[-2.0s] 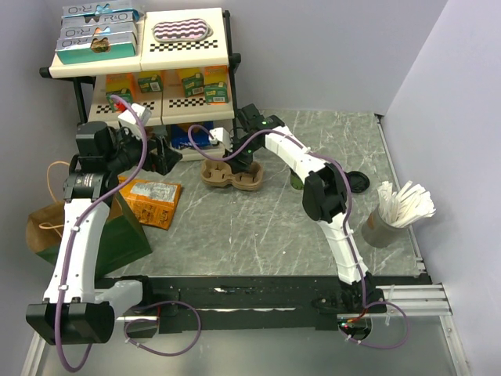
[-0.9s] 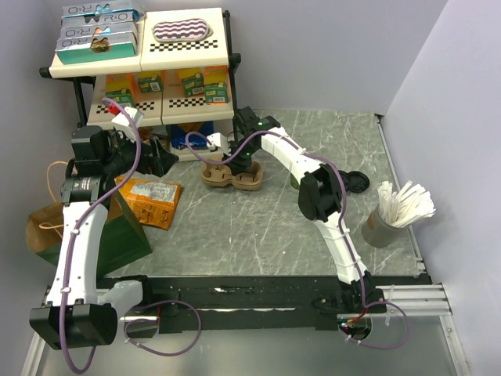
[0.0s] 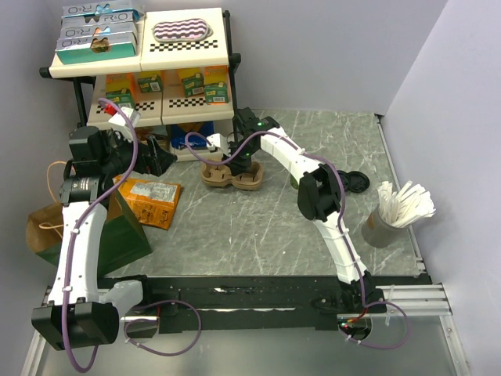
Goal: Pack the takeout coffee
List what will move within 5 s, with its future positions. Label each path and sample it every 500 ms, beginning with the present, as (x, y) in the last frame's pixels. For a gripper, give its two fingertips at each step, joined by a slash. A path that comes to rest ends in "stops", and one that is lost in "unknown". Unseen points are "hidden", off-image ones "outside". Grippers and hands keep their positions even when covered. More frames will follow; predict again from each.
brown pulp cup carrier: (232, 173) (233, 171) (231, 161) (237, 161) (240, 171) (242, 175) (243, 177) (246, 178) (251, 170) (256, 158) (261, 147)
green paper bag: (89, 233) (89, 233) (89, 233) (89, 233) (89, 233) (89, 233) (89, 233) (94, 231) (118, 219) (149, 203) (179, 187)
robot's left gripper: (153, 149)/(175, 156) (155, 148)/(176, 156) (136, 140)/(163, 152) (63, 145)/(104, 158) outside/(43, 173) (20, 189)/(56, 199) (44, 201)/(68, 208) (59, 211)/(60, 211) (91, 204)/(91, 204) (143, 192)/(143, 192) (160, 175)/(160, 175)
robot's right gripper: (232, 176)/(232, 169) (233, 174)/(233, 168) (231, 166)/(232, 160) (237, 164)/(238, 157) (242, 175)/(243, 169) (242, 177)/(243, 172) (243, 180)/(245, 175) (245, 180)/(247, 175) (259, 164)/(263, 159) (259, 166)/(263, 161) (260, 151)/(264, 144)

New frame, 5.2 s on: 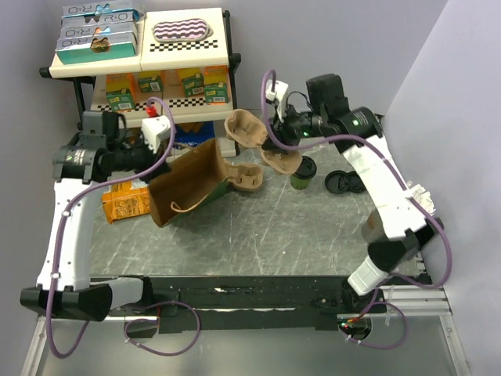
brown pulp cup carrier: (263, 143) (263, 146) (261, 147) (246, 152) (222, 175) (209, 182) (201, 190) (199, 201) (196, 205) (200, 207) (206, 209)
green paper bag: (189, 183) (192, 185) (195, 189) (199, 195) (206, 194) (207, 193) (204, 193) (204, 196) (205, 199) (207, 203) (210, 207)
robot's left gripper: (171, 168)/(171, 168) (189, 174)/(189, 174) (169, 174)/(169, 174) (185, 174)/(185, 174) (192, 171)/(192, 171) (191, 172)/(191, 172) (187, 176)/(187, 176) (188, 180)/(188, 180) (190, 184)/(190, 184) (190, 187)/(190, 187) (192, 192)/(192, 192)
robot's right gripper: (263, 146)/(266, 139) (272, 153)/(275, 143) (263, 153)/(266, 142) (251, 153)/(253, 141) (230, 180)/(228, 168) (213, 184)/(210, 173) (207, 196)/(202, 185) (208, 203)/(204, 193) (204, 207)/(199, 197) (207, 210)/(203, 201) (216, 211)/(212, 203)

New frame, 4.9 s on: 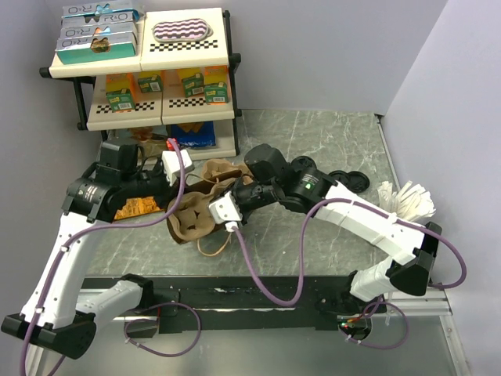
brown pulp cup carrier: (205, 209) (210, 210) (215, 212) (217, 212) (218, 213) (222, 214) (223, 215) (224, 215) (228, 217) stops
green paper bag: (209, 207) (214, 208) (218, 209) (220, 210) (221, 210) (223, 211) (223, 208) (225, 208) (228, 212) (227, 206) (229, 207)
robot's left gripper: (190, 189)/(190, 189) (197, 194)/(197, 194) (201, 193)/(201, 193) (204, 194)/(204, 194) (205, 194)/(205, 194) (206, 195)/(206, 195) (209, 193)/(209, 193) (213, 195)/(213, 195) (216, 200)/(216, 200) (211, 187)/(211, 187) (216, 189)/(216, 189)
robot's right gripper: (215, 212)/(210, 203) (220, 211)/(216, 203) (226, 211)/(220, 204) (227, 210)/(221, 202) (231, 211)/(225, 203) (228, 211)/(223, 204) (227, 205)/(223, 198) (231, 206)/(227, 198) (233, 212)/(229, 205) (230, 207)/(226, 200) (234, 209)/(230, 202)

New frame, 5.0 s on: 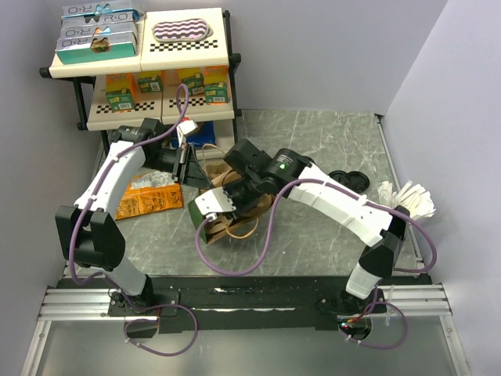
green paper bag: (229, 207) (228, 210) (221, 209) (221, 208) (220, 205) (221, 204) (222, 203) (220, 201) (220, 201) (225, 201) (227, 202)
robot's left gripper: (215, 187)/(215, 187) (213, 179)/(214, 180) (206, 165)/(212, 172) (191, 151)/(203, 162) (167, 162)/(179, 173) (174, 190)/(181, 201) (191, 181)/(197, 190) (189, 178)/(196, 184) (192, 187)/(199, 194) (181, 185)/(195, 200) (147, 168)/(174, 187)
robot's right gripper: (234, 208)/(230, 200) (232, 211)/(228, 203) (224, 208)/(220, 201) (224, 206)/(220, 199) (221, 204)/(219, 196) (222, 203)/(220, 196) (222, 203)/(221, 195) (221, 203)/(221, 196) (223, 201)/(223, 194) (230, 215)/(230, 208) (232, 216)/(231, 209)

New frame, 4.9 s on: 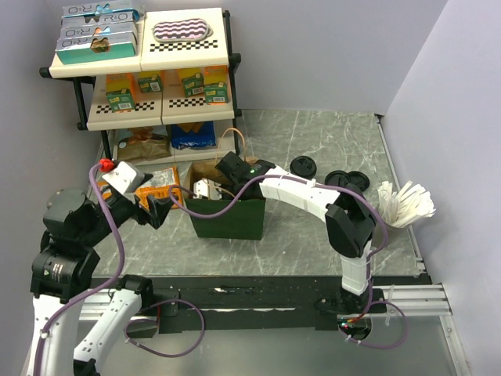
brown pulp cup carrier: hidden hidden hidden hidden hidden hidden (242, 210) (242, 222) (235, 215) (231, 204) (234, 225)
green paper bag: (226, 202) (229, 203) (230, 205) (230, 205) (230, 205) (230, 205) (234, 205) (236, 217) (232, 209) (226, 197) (232, 223)
robot's left gripper: (152, 174)/(177, 193) (145, 156)/(174, 173) (152, 139)/(180, 154) (165, 149)/(189, 157) (186, 146)/(203, 162) (208, 170)/(212, 179) (214, 179)/(214, 179) (211, 195)/(211, 195) (206, 187)/(206, 187) (205, 178)/(205, 178) (210, 206)/(210, 206)
robot's right gripper: (231, 215)/(231, 208) (235, 221)/(234, 210) (231, 216)/(229, 194) (233, 196)/(234, 170) (254, 166)/(259, 142) (249, 181)/(250, 167) (244, 177)/(244, 177) (239, 196)/(239, 196) (239, 202)/(240, 182) (241, 180)/(248, 157) (254, 173)/(264, 153)

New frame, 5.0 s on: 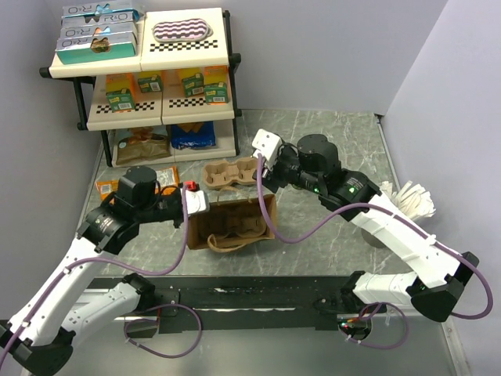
brown pulp cup carrier: (234, 225) (236, 227) (239, 229) hidden hidden hidden hidden hidden (224, 211) hidden hidden
green paper bag: (232, 223) (234, 225) (236, 227) (232, 226) (225, 223) (222, 221) (226, 220) (226, 211) (224, 201) stops
robot's left gripper: (210, 206)/(210, 206) (212, 220)/(212, 220) (215, 215)/(215, 215) (206, 196)/(206, 196) (200, 193)/(200, 193) (206, 216)/(206, 216) (207, 218)/(207, 218) (204, 195)/(204, 195) (197, 185)/(197, 185) (197, 182)/(198, 183) (198, 181)/(198, 181)
robot's right gripper: (254, 173)/(264, 153) (259, 177)/(269, 158) (274, 161)/(285, 146) (278, 158)/(291, 144) (277, 159)/(290, 145) (277, 166)/(290, 152) (278, 167)/(291, 153) (277, 158)/(290, 143) (270, 156)/(279, 137) (251, 192)/(247, 170) (247, 194)/(241, 177)

